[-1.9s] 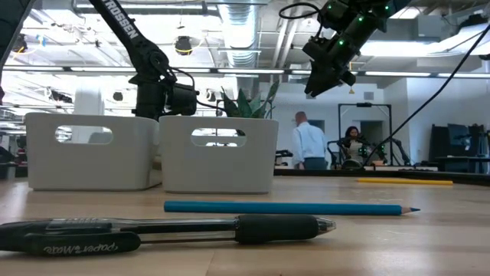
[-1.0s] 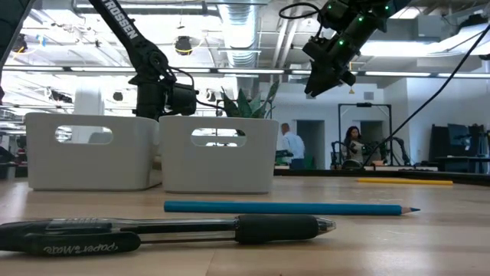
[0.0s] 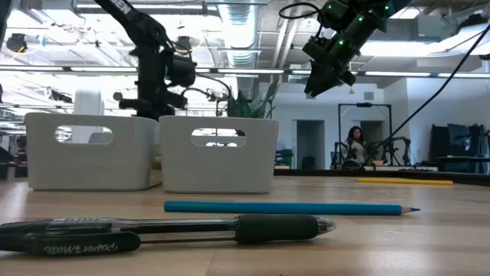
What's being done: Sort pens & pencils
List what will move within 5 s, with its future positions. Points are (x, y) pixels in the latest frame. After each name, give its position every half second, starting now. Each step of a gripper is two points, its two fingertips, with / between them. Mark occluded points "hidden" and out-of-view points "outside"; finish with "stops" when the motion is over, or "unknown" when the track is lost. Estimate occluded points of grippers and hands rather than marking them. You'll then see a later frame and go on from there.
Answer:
black pen: hidden hidden (220, 66) (223, 84) (225, 108) hidden hidden hidden hidden hidden hidden
robot's left gripper: (149, 142)/(148, 142) (157, 110)/(156, 110) (209, 71)/(207, 72) (220, 96)/(217, 97) (219, 116)/(215, 117) (207, 151)/(203, 152) (207, 157)/(204, 158) (208, 158)/(198, 160) (213, 147)/(200, 149) (219, 94)/(211, 95) (212, 28)/(209, 20)

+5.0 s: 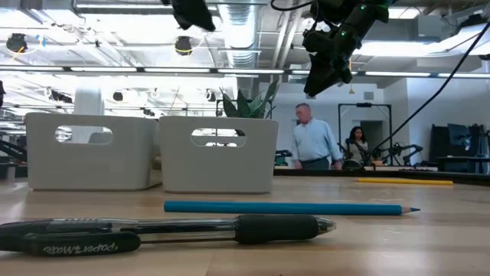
robot's left gripper: (212, 28)/(209, 20) (211, 6)/outside outside outside outside (154, 1)/outside (158, 8)/outside (160, 15)/(157, 6) (159, 21)/(157, 12) stops
robot's right gripper: (304, 93)/(309, 97) (305, 92)/(309, 96) (302, 86)/(307, 92) (313, 90)/(318, 96) (370, 108)/(377, 111) (389, 143)/(396, 143) (388, 154)/(394, 154) (375, 153)/(379, 153) (376, 153)/(380, 153) (374, 153)/(377, 153) (387, 175)/(387, 173)

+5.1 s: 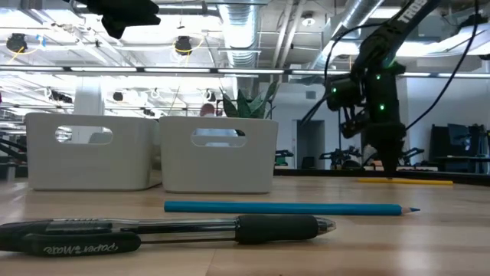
yellow pencil: (404, 181) (403, 181) (407, 182) (403, 175) (379, 147) (320, 91) (252, 28) (201, 8) (170, 1) (161, 0) (156, 0)
robot's left gripper: (159, 21)/(157, 12) (159, 21)/(157, 12) (159, 21)/(157, 12) (159, 21)/(157, 12) (159, 21)/(157, 12) (159, 21)/(157, 12) (159, 21)/(158, 12) (160, 19)/(159, 8) (162, 14)/(161, 3) (162, 16)/(161, 6) (165, 1)/outside
robot's right gripper: (390, 180)/(389, 178) (391, 187)/(390, 185) (391, 187)/(391, 186) (385, 175)/(386, 175) (365, 146)/(366, 147) (290, 63)/(291, 67) (247, 13)/(247, 18) outside outside outside outside

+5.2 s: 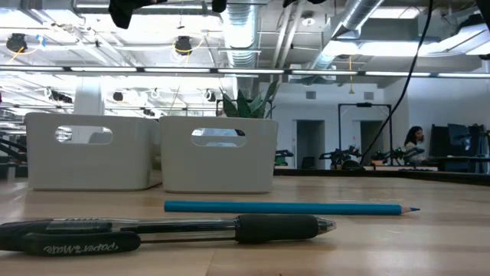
yellow pencil: (155, 0) (155, 0) (155, 0) (155, 0) (155, 0) (155, 0) (155, 0) (155, 0) (155, 0) (151, 16) (144, 43)
robot's left gripper: outside outside outside outside outside outside outside outside outside (162, 19)/(162, 18) (134, 62)/(134, 62)
robot's right gripper: outside outside outside outside outside outside outside outside outside (182, 31)/(189, 47) (248, 58)/(254, 70)

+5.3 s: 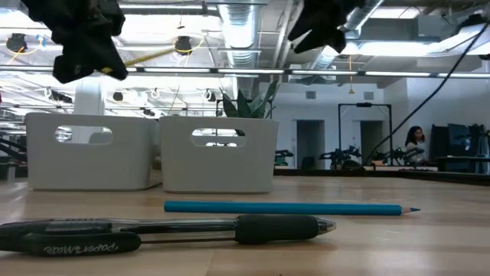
yellow pencil: (139, 60) (121, 100) (103, 128) (101, 129) (98, 131) hidden hidden hidden hidden hidden hidden
white plastic bin: (92, 152) (92, 152) (92, 152) (96, 152) (100, 153) stops
robot's left gripper: (125, 76)/(125, 76) (98, 114)/(99, 114) (69, 139)/(71, 138) (70, 138)/(73, 137) (79, 134)/(81, 132) (90, 132)/(92, 130) (90, 133)/(94, 128) (111, 98)/(117, 88) (141, 12)/outside outside outside
robot's right gripper: (289, 41)/(295, 54) (304, 58)/(309, 68) (302, 61)/(307, 70) (302, 61)/(307, 70) (302, 61)/(307, 70) (302, 61)/(307, 70) (302, 61)/(307, 70) (302, 61)/(307, 70) (298, 54)/(303, 65) (295, 46)/(300, 58) (289, 33)/(292, 46)

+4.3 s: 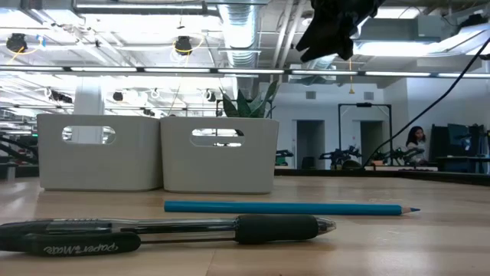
robot's right gripper: (297, 50)/(302, 61) (291, 37)/(294, 50) (287, 30)/(291, 44) (286, 30)/(291, 45) (274, 54)/(281, 68) stops

